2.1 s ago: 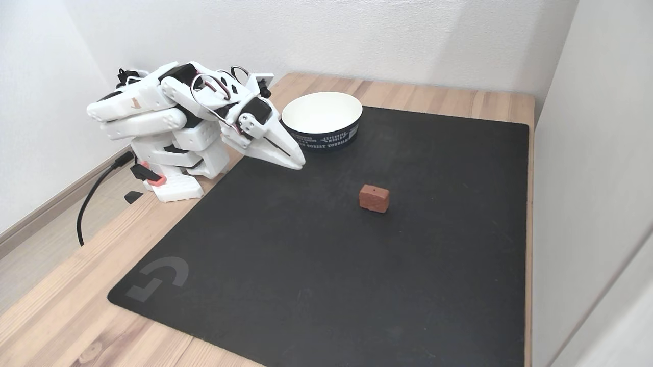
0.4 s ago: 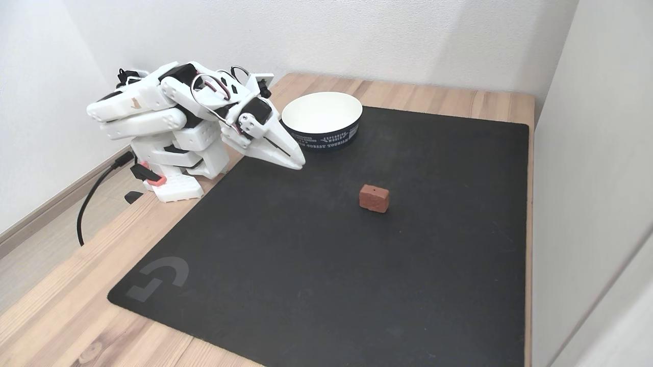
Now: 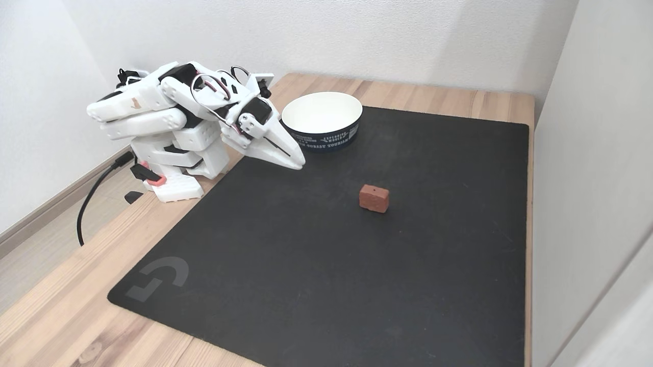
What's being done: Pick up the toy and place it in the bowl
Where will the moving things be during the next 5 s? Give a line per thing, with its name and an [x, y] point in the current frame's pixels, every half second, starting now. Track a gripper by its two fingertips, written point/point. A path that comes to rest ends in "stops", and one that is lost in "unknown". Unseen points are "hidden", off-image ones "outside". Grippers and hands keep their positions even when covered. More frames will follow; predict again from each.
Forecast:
gripper: [301, 169]/[301, 169] [301, 169]/[301, 169] [301, 169]/[301, 169] [300, 168]/[300, 168] [304, 153]/[304, 153] [341, 146]/[341, 146] [379, 175]/[380, 175] [378, 180]/[378, 180] [367, 179]/[368, 179] [368, 178]/[368, 178] [375, 175]/[375, 176]

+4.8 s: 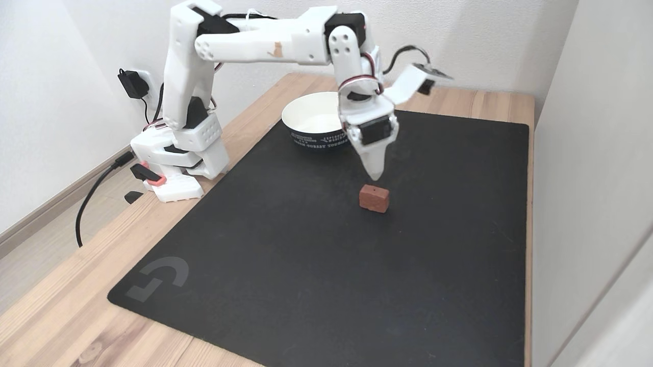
red-brown toy brick: [374, 199] [374, 199] [374, 199] [374, 199] [374, 199] [374, 199] [374, 199] [374, 199] [371, 193] [369, 178] [372, 112]
gripper: [373, 176]/[373, 176] [370, 175]/[370, 175] [365, 179]/[362, 185] [375, 180]/[366, 198] [378, 171]/[371, 189] [378, 170]/[372, 187] [375, 185]/[369, 202] [378, 201]/[372, 219] [375, 202]/[374, 205] [371, 190]/[370, 193] [384, 108]/[384, 110]

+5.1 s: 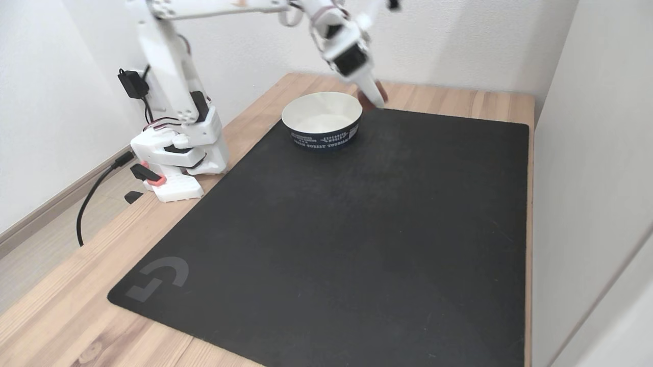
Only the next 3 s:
red-brown toy brick: [372, 96] [329, 82] [319, 101] [308, 127] [306, 133] stops
gripper: [380, 98]/[380, 100] [335, 86]/[336, 87] [326, 106]/[327, 107] [326, 107]/[330, 112] [345, 94]/[345, 94] [332, 114]/[332, 114] [318, 146]/[318, 146]

